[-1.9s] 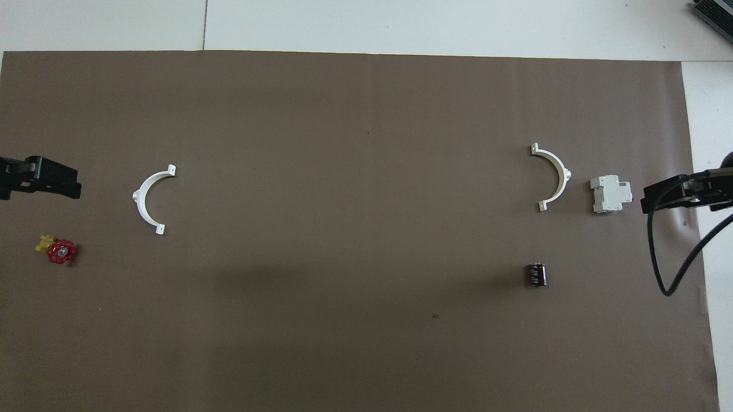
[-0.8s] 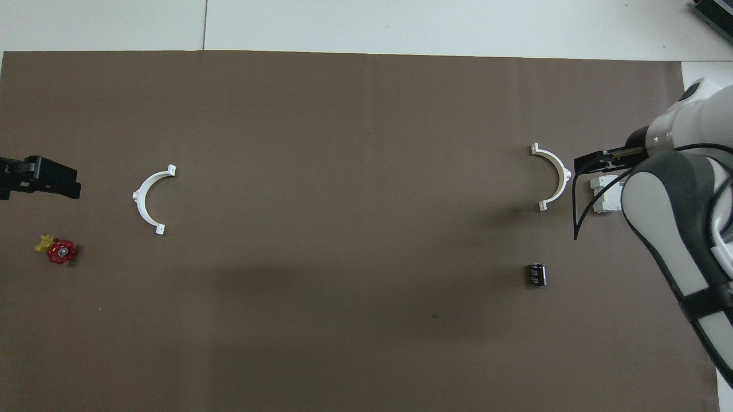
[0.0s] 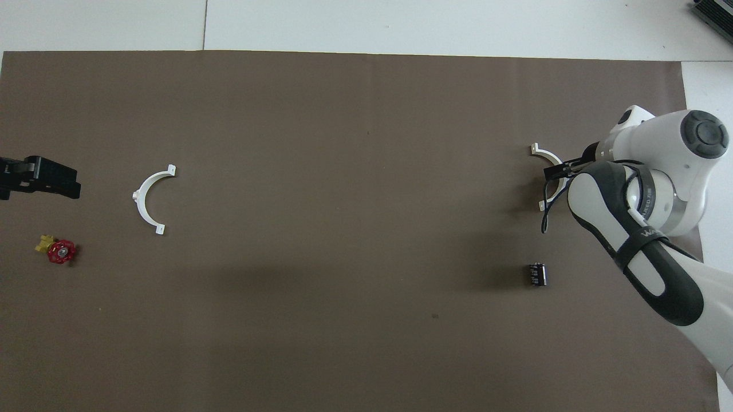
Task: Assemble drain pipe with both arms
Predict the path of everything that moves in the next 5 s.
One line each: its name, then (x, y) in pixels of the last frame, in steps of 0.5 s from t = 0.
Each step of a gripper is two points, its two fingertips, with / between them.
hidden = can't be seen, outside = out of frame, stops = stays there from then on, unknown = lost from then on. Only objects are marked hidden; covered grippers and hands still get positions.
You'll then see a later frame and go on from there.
white half-ring pipe clamp: (551, 177) (551, 177) (547, 172) (458, 169) (378, 192) (366, 200) stops
robot's left gripper: (71, 190)/(4, 192) (71, 190)/(4, 192) (71, 190)/(4, 192) (71, 190)/(4, 192) (71, 190)/(4, 192) (71, 190)/(4, 192) (71, 190)/(4, 192) (70, 188)/(4, 189) (94, 171)/(38, 176) (122, 163)/(80, 180) (149, 180)/(113, 200)
robot's right gripper: (586, 165)/(549, 174) (575, 171)/(553, 176) (563, 165)/(555, 167) (469, 163)/(461, 164) (392, 189)/(383, 190) (382, 197)/(374, 198) (384, 196)/(375, 197) (400, 185)/(366, 188) (520, 155)/(472, 148) (633, 175)/(581, 166) (698, 189)/(636, 190)

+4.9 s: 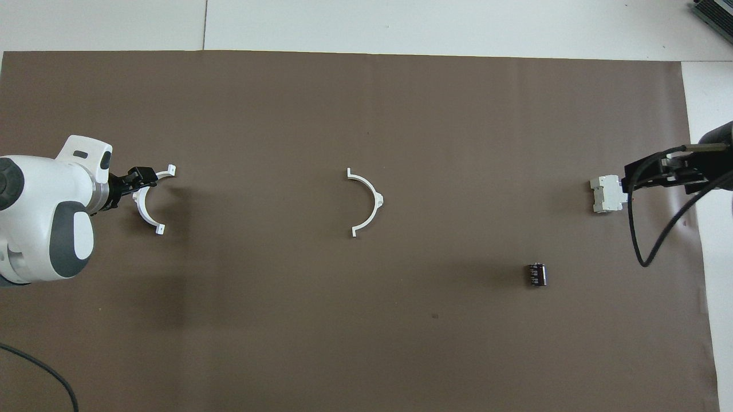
white half-ring pipe clamp: (153, 199) (153, 199) (153, 199) (153, 199) (155, 198) (175, 190) (249, 169) (302, 178) (301, 174) (318, 186) (325, 193)
robot's left gripper: (149, 180)/(113, 200) (151, 188)/(114, 207) (154, 195)/(117, 213) (154, 197)/(121, 213) (145, 204)/(137, 208) (155, 198)/(152, 199) (247, 177)/(244, 179) (295, 188)/(293, 189) (297, 184)/(294, 186) (312, 194)/(310, 196) (317, 199)/(315, 201)
robot's right gripper: (687, 187)/(627, 186) (709, 197)/(646, 201) (711, 197)/(647, 201) (711, 200)/(646, 203) stops

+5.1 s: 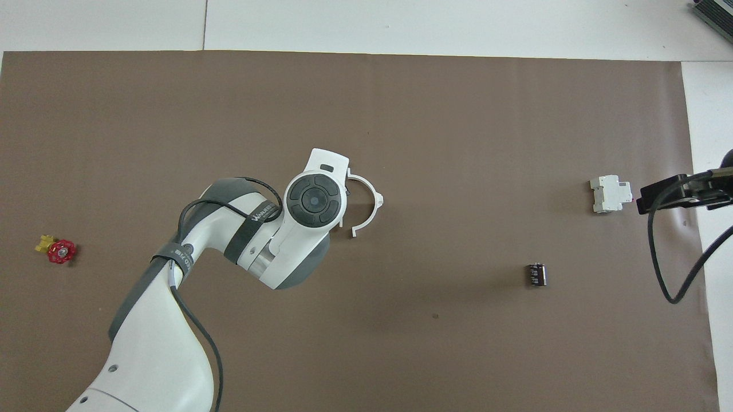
robot's left gripper: (319, 201)/(317, 203) (320, 207)/(317, 208) (320, 207)/(317, 208) (328, 213)/(325, 214) (327, 215)/(325, 216) (328, 213)/(326, 215) (330, 210)/(323, 215) (342, 202)/(310, 224) (343, 202)/(310, 224) (323, 192)/(286, 213) (133, 186)/(69, 200)

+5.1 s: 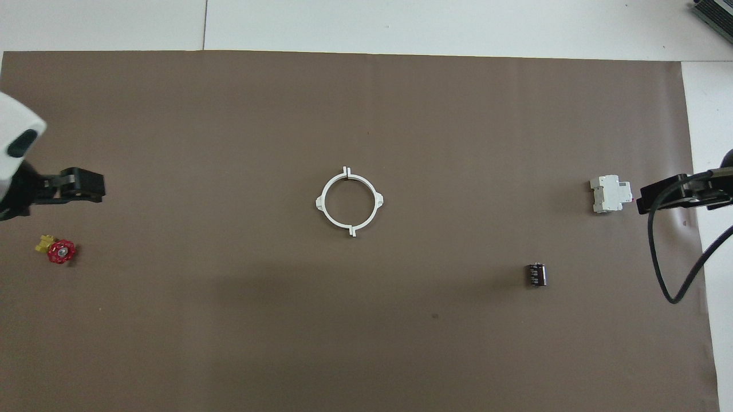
robot's left gripper: (93, 194)/(25, 207) (41, 226)/outside (48, 226)/outside (67, 224)/(2, 227) (97, 220)/(34, 219) (110, 214)/(46, 215) (110, 207)/(46, 207) (110, 206)/(46, 207) (109, 203)/(44, 204) (93, 177)/(24, 178) (100, 171)/(33, 173)

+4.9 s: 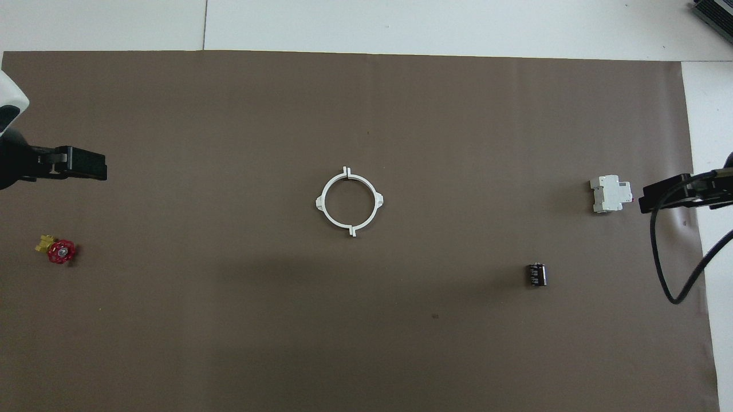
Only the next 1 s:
robot's left gripper: (98, 171)/(31, 172) (97, 198)/(30, 201) (94, 196)/(27, 200)

